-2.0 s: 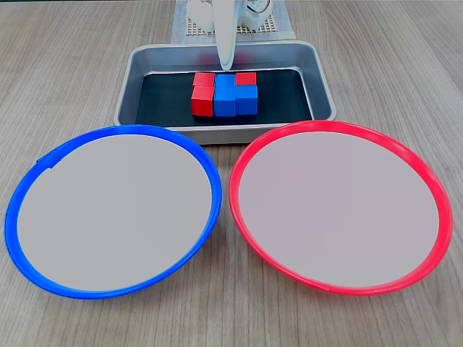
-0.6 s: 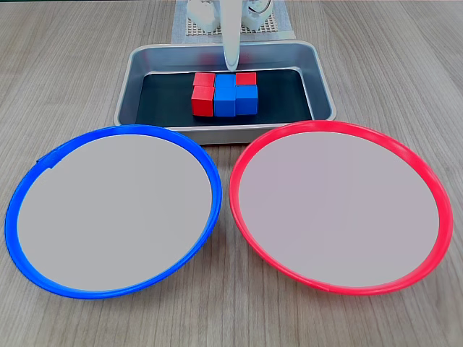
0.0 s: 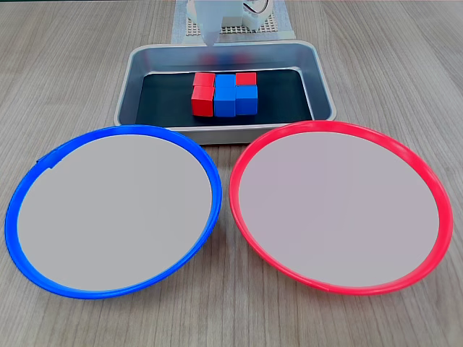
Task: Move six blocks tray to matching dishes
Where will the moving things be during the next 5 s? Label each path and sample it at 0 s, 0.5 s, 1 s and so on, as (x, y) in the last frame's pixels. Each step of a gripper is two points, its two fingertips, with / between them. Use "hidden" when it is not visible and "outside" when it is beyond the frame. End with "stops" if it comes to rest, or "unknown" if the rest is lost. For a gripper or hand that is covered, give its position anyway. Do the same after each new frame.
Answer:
red cube: (204, 85) (199, 88) (197, 91) (196, 93) (198, 88) (213, 84) (271, 126) (319, 168) (327, 209) (332, 236) (332, 236)
red cube: (203, 101) (200, 105) (199, 110) (198, 115) (198, 118) (198, 118) (198, 118) (198, 118) (198, 118) (198, 118) (211, 100)
blue cube: (225, 102) (229, 119) (231, 124) stops
blue cube: (225, 87) (226, 105) (228, 109) (229, 111) (230, 111) (230, 111) (230, 111) (230, 111) (230, 111) (230, 111) (234, 111)
white robot gripper: (210, 45)/(210, 43) (221, 86)/(221, 87) (201, 94)/(216, 97) (174, 94)/(206, 98) (167, 91)/(206, 94) (197, 92)/(232, 93) (255, 127)/(296, 132) (289, 150)/(331, 158) (228, 122)/(245, 129) (187, 102)/(185, 119) (207, 93)/(205, 110)

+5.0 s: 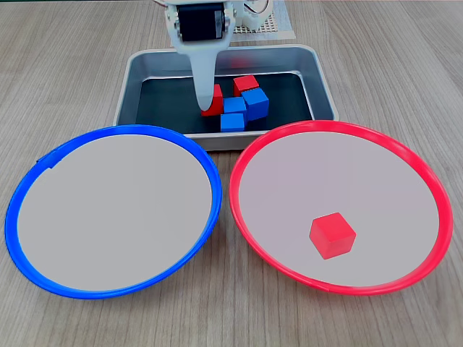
red cube: (211, 100) (319, 137) (323, 188) (325, 209) stops
blue cube: (232, 127) (232, 127) (232, 127) (232, 124) (231, 120) (209, 114) (159, 155) (133, 225) (127, 227) (124, 229) (123, 232)
blue cube: (234, 111) (237, 111) (237, 111) (235, 110) (233, 108) (232, 107) (232, 107) (232, 107) (232, 107) (232, 107) (220, 124)
white robot gripper: (207, 93)/(205, 110) (300, 132)/(323, 143) (248, 90)/(265, 93) (224, 87)/(243, 86) (219, 108)/(244, 107) (193, 116)/(221, 119) (154, 127)/(188, 139) (165, 141)/(202, 156) (208, 108)/(223, 119) (230, 89)/(235, 103) (222, 89)/(229, 108)

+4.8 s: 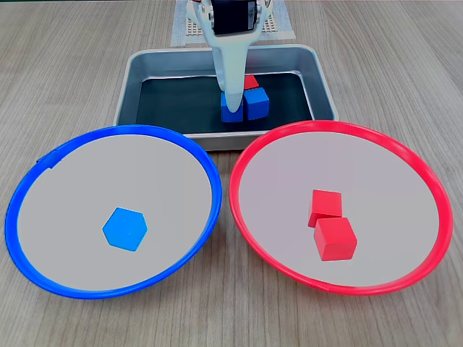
red cube: (246, 88) (245, 85) (243, 82) (242, 80) (242, 80) (242, 80) (242, 80) (242, 80) (242, 80) (238, 79) (255, 93)
blue cube: (124, 229) (120, 235) (116, 241) (113, 246) stops
blue cube: (232, 107) (200, 150) (169, 193) (143, 227) stops
blue cube: (256, 103) (256, 103) (256, 103) (256, 103) (256, 103) (254, 90) (159, 146) (119, 207) stops
white robot gripper: (226, 90)/(233, 112) (215, 87)/(222, 101) (203, 84)/(212, 90) (199, 85)/(213, 84) (230, 102)/(259, 98) (239, 95)/(269, 93) (140, 145)/(173, 155) (141, 133)/(160, 134) (215, 42)/(250, 48) (219, 63)/(247, 70) (241, 93)/(266, 101)

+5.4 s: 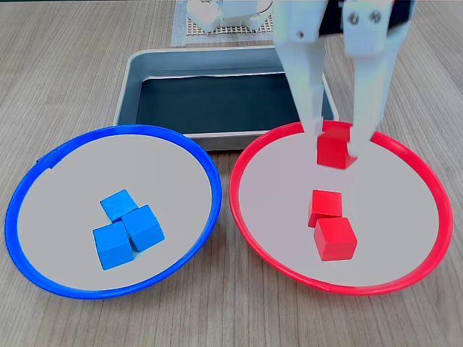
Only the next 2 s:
red cube: (336, 148) (350, 187) (351, 207) stops
white robot gripper: (315, 147)/(353, 156) (279, 106)/(299, 111) (238, 68)/(239, 67) (227, 70)/(226, 66) (224, 70)/(222, 66)

